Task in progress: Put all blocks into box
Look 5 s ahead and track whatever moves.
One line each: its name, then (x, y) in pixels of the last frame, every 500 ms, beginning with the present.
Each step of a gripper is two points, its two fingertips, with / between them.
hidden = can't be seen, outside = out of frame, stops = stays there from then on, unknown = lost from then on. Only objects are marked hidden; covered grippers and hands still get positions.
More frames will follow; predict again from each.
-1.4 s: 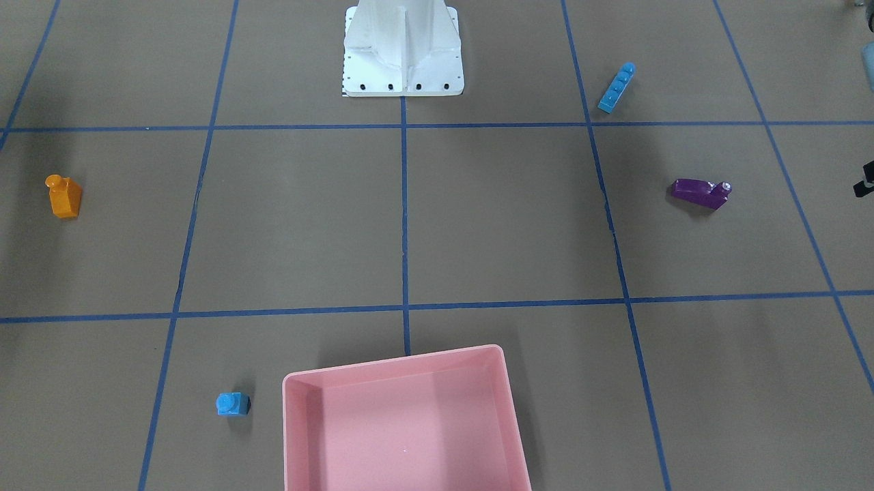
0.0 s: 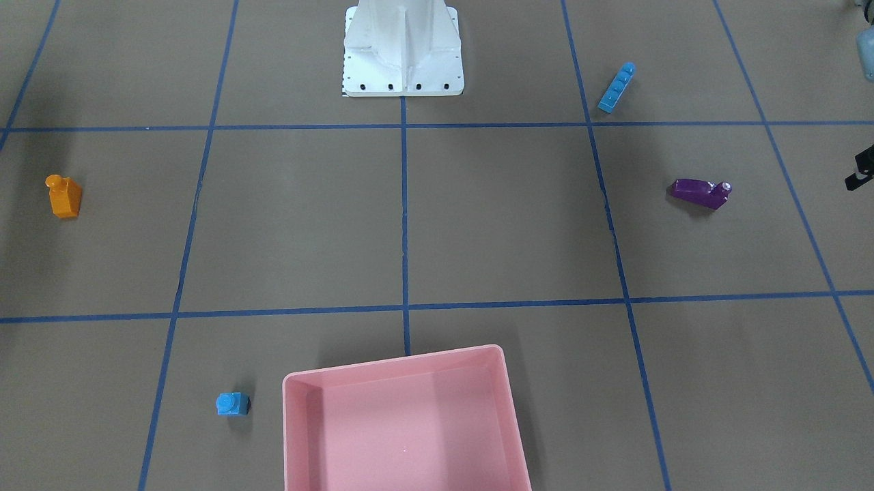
purple sloped block: (701, 194) (701, 194) (701, 194) (701, 194) (699, 194) (693, 197) (687, 201) (672, 211) (617, 254) (562, 297) (516, 337)
robot's left gripper: outside/(849, 187) (806, 193)/(758, 177) (760, 182)/(712, 178) (743, 163)/(704, 179) (726, 169)/(696, 190) (712, 182)/(688, 200) (689, 196)/(679, 203) (656, 208)/(645, 215) (610, 247)/(596, 256) (541, 308)/(524, 320) (484, 352)/(464, 366)
robot's right gripper: outside outside outside outside outside outside (1, 211)/outside (35, 223)/outside (57, 216)/(6, 219) (79, 203)/(31, 207) (93, 196)/(48, 200)

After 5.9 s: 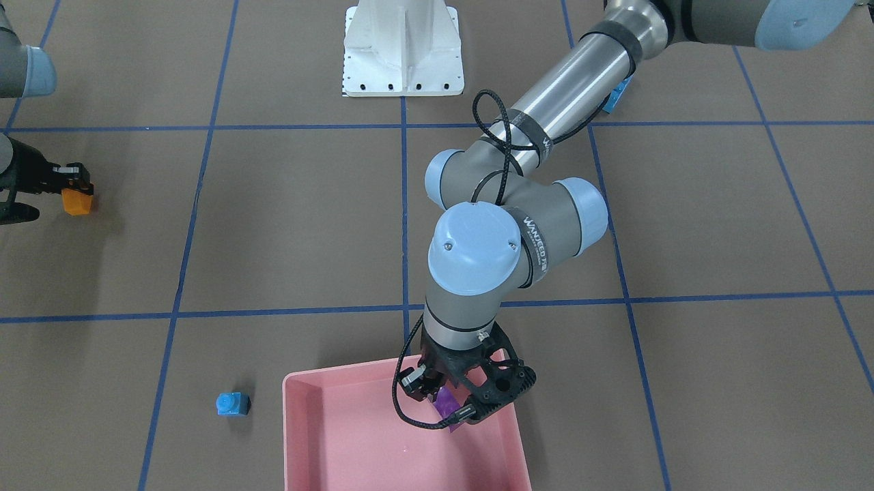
purple sloped block: (452, 401) (454, 395) (456, 389) stops
orange block: (76, 198) (151, 270) (226, 341) (300, 413) (327, 419) (353, 424) (371, 428) stops
long blue block: (616, 87) (616, 87) (616, 87) (616, 87) (616, 87) (616, 87) (616, 88) (614, 89) (613, 90) (612, 91) (611, 116)
robot's left gripper: (456, 386)/(432, 399) (483, 374)/(427, 403) (543, 288)/(490, 303) (614, 194)/(565, 200) (653, 135)/(604, 130) (649, 125)/(602, 114) (626, 106)/(588, 90) (627, 97)/(593, 77) (630, 98)/(599, 80) (629, 98)/(605, 85) (621, 106)/(609, 100)
robot's right gripper: (96, 193)/(79, 196) (129, 261)/(110, 263) (218, 366)/(195, 364) (340, 409)/(316, 403) (399, 400)/(358, 390) (359, 376)/(299, 362) (254, 363)/(198, 352) (144, 339)/(92, 332) (26, 270)/outside outside outside

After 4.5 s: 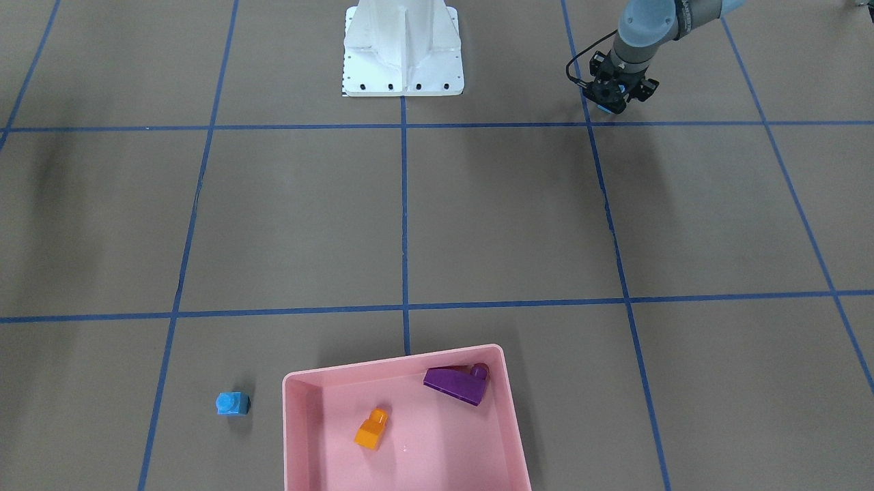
orange block: (371, 428) (371, 428) (371, 428) (371, 428) (371, 428) (371, 428) (371, 428) (370, 428) (370, 428) (368, 433) (360, 451)
long blue block: (612, 91) (611, 116) (603, 161) (575, 251) (531, 356) (493, 414) (444, 447) (418, 465) stops
green block: hidden hidden hidden hidden hidden hidden hidden hidden hidden (294, 376) (360, 381)
robot's left gripper: (629, 98)/(605, 85) (621, 106)/(609, 100) (612, 157)/(596, 153) (587, 245)/(568, 245) (548, 359)/(528, 362) (510, 413)/(490, 418) (483, 400)/(430, 408) (502, 353)/(440, 358) (678, 304)/(617, 298) outside/(808, 259) outside/(858, 238)
robot's right gripper: outside outside outside outside outside outside outside outside (104, 351)/(84, 350) (315, 399)/(293, 395) (386, 422)/(350, 414)

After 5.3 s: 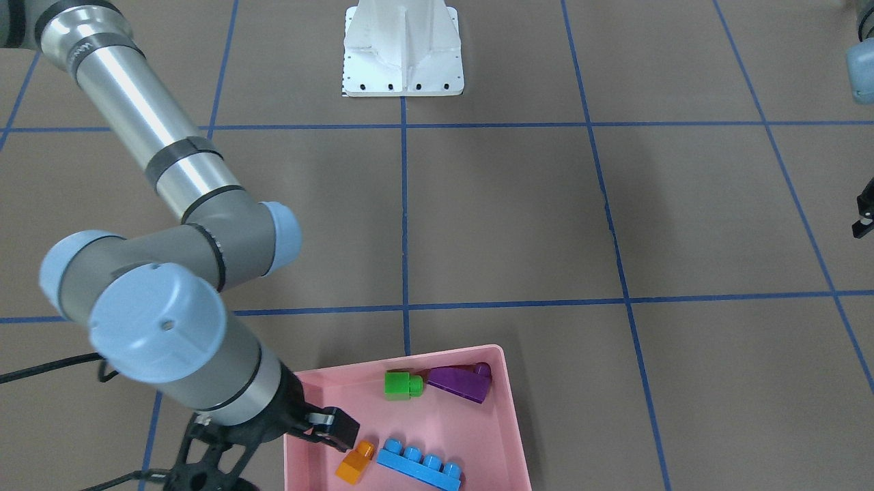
small blue block: hidden hidden (232, 404) (238, 415) (248, 435) (273, 442) (318, 430) (341, 422) (364, 413) stops
robot's left gripper: outside/(858, 234) outside/(856, 234) outside/(855, 234) outside/(856, 234) outside/(856, 234) outside/(856, 232) outside/(856, 230) outside/(870, 216) outside outside outside
robot's right gripper: (345, 444)/(284, 431) (244, 437)/(186, 431) (258, 397)/(205, 398) (251, 397)/(217, 398) (239, 425)/(217, 426) (301, 433)/(277, 432) (352, 416)/(307, 414) (244, 393)/(180, 390) outside outside outside

